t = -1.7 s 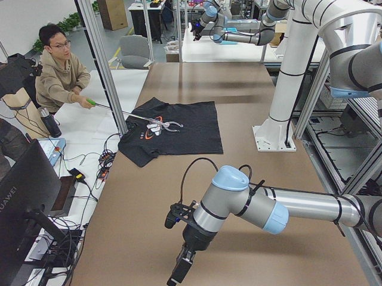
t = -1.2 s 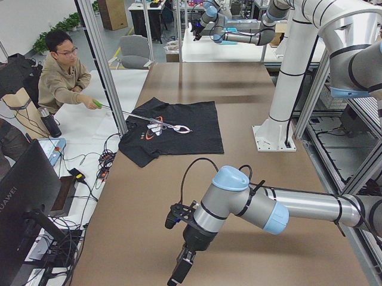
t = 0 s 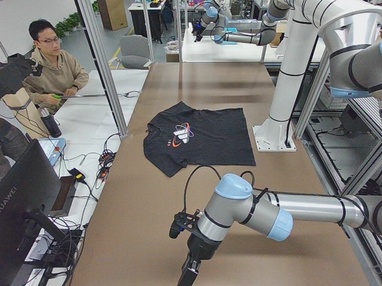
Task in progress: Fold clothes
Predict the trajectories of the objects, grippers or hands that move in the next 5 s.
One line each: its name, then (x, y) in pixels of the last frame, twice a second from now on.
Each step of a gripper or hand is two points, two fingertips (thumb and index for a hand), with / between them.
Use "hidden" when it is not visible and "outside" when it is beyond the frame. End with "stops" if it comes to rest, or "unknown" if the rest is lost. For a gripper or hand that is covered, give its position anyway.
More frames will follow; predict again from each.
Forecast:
reacher tool with green handle: (97, 95) (95, 102) (93, 108) (91, 113) stops
right gripper: (195, 42)/(198, 41) (191, 55)/(194, 55) (188, 69)/(190, 68) (184, 82)/(186, 81) (182, 90)/(184, 90) (181, 99)/(182, 99) (180, 101)/(181, 101) (180, 101)/(181, 101) (179, 100)/(180, 100) (179, 105)/(180, 105) (179, 110)/(180, 110)
hand on the left: (60, 97)/(60, 102) (55, 98)/(55, 102) (51, 98)/(51, 102) (47, 98)/(47, 102) outside outside outside outside outside outside outside

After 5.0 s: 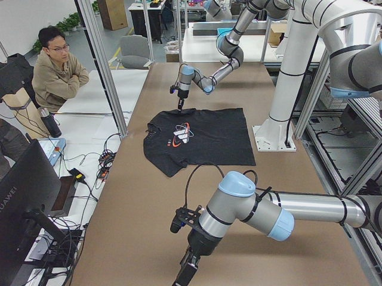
left gripper: (174, 285)/(180, 285) (170, 270)/(175, 271) (166, 252)/(170, 254) (164, 207)/(167, 208) (164, 191)/(167, 193) (164, 179)/(168, 180) (164, 178)/(167, 179) (164, 177)/(167, 178) (166, 165)/(168, 166) (167, 150)/(169, 151) (171, 143)/(174, 145)

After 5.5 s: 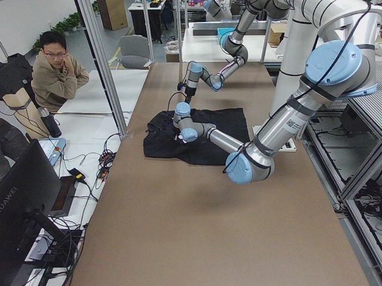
left gripper: (175, 139)/(180, 142) (178, 142)/(183, 143) (185, 145)/(191, 146) (196, 147)/(201, 148) (204, 150)/(210, 150) (210, 153)/(216, 153) (220, 159)/(225, 160) (229, 165)/(234, 166) (241, 167)/(246, 168) (250, 167)/(254, 168) (254, 167)/(256, 168)
right gripper: (184, 108)/(187, 108) (189, 108)/(191, 108) (200, 108)/(202, 108) (215, 108)/(217, 108) (230, 108)/(232, 108) (242, 109)/(244, 109) (242, 108)/(244, 108) (242, 107)/(244, 107) (244, 107)/(246, 107) stops

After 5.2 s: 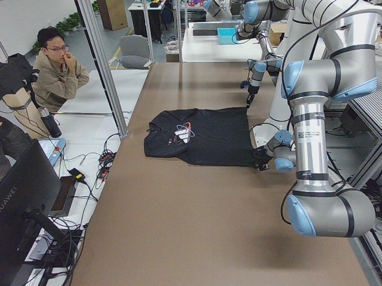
black printed T-shirt: (201, 136) (201, 136) (200, 135) (192, 135) (185, 134) (180, 134) (176, 133) (174, 134) (173, 136) stops
left gripper: (255, 167)/(257, 168) (254, 161)/(256, 162) (251, 155)/(253, 155) (228, 148)/(230, 149) (205, 141)/(207, 142) (186, 142)/(188, 142) (167, 143)/(170, 143) (160, 147)/(163, 146) (155, 152)/(160, 150) (150, 157)/(157, 154) (149, 157)/(156, 153)
right gripper: (247, 108)/(248, 108) (246, 106)/(248, 106) (244, 104)/(245, 104) (225, 96)/(226, 96) (206, 89)/(208, 89) (191, 89)/(193, 89) (176, 90)/(178, 90) (169, 93)/(172, 92) (164, 96)/(168, 94) (160, 100)/(164, 97) (178, 105)/(182, 102)

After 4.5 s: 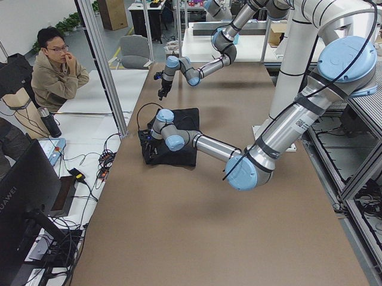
black printed T-shirt: (172, 137) (172, 137) (172, 137) (172, 137) (174, 136) (187, 134) (204, 132) (212, 131) stops
left gripper: (150, 157)/(156, 154) (149, 157)/(156, 153) (149, 156)/(156, 151) (149, 155)/(156, 150) (148, 154)/(156, 150) (149, 152)/(157, 149) (151, 150)/(159, 149) (165, 152)/(172, 150) (189, 156)/(196, 153) (195, 159)/(200, 158) (196, 161)/(199, 161)
right gripper: (159, 100)/(164, 97) (179, 106)/(183, 103) (186, 107)/(190, 105) (193, 109)/(197, 108) (198, 107)/(200, 107) (217, 106)/(220, 105) (243, 105)/(247, 102) (248, 104)/(252, 101) (236, 103)/(242, 100) (234, 102)/(239, 100) (232, 102)/(237, 100)

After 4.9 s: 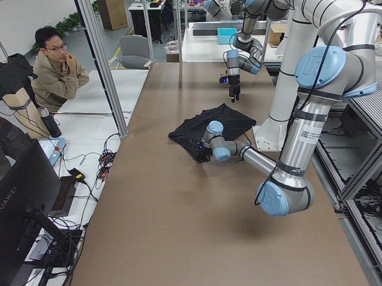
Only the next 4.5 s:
black printed T-shirt: (212, 131) (208, 134) (202, 136) (187, 142) (182, 143) stops
left gripper: (198, 161)/(202, 161) (188, 160)/(192, 160) (177, 157)/(180, 157) (149, 142)/(152, 142) (141, 141)/(144, 140) (143, 148)/(148, 144) (144, 154)/(150, 148) (144, 156)/(150, 150) stops
right gripper: (233, 102)/(238, 100) (231, 102)/(236, 100) (229, 103)/(235, 100) (224, 103)/(229, 101) (220, 109)/(226, 109) (217, 117)/(223, 119) (215, 124)/(222, 129) stops

